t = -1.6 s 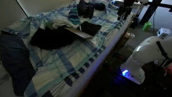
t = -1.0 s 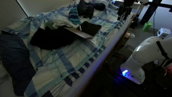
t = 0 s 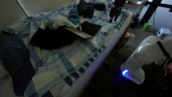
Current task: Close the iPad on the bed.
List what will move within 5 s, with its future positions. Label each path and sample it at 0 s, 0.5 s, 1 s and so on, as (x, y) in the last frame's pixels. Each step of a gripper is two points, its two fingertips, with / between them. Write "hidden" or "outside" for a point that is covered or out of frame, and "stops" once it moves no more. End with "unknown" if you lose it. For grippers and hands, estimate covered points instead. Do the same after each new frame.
gripper: (114, 21)/(110, 22) (108, 26)/(106, 27) (106, 28)/(104, 31) (106, 28)/(104, 31) (102, 30)/(100, 33) (95, 32)/(91, 36) (87, 33)/(83, 39) (81, 31)/(77, 39) (80, 30)/(76, 39) (79, 31)/(75, 39) (79, 33)/(76, 40)

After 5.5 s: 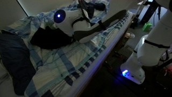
black iPad with folio cover: hidden hidden hidden (85, 30) (85, 29) (85, 28) (86, 27) (87, 27) (88, 27) (89, 29) (89, 29)
gripper: (78, 37)/(77, 39) (78, 37)/(78, 37) (78, 36)/(78, 36) (78, 33)/(78, 33) (79, 31)/(79, 31) (79, 27)/(79, 27) (82, 24)/(82, 24) (85, 20)/(85, 20) (88, 19)/(88, 19) (92, 21)/(92, 21) (92, 24)/(92, 24)

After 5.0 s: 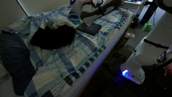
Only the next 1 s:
gripper: (92, 24)/(92, 24) (91, 30)/(91, 30) (89, 28)/(89, 29)

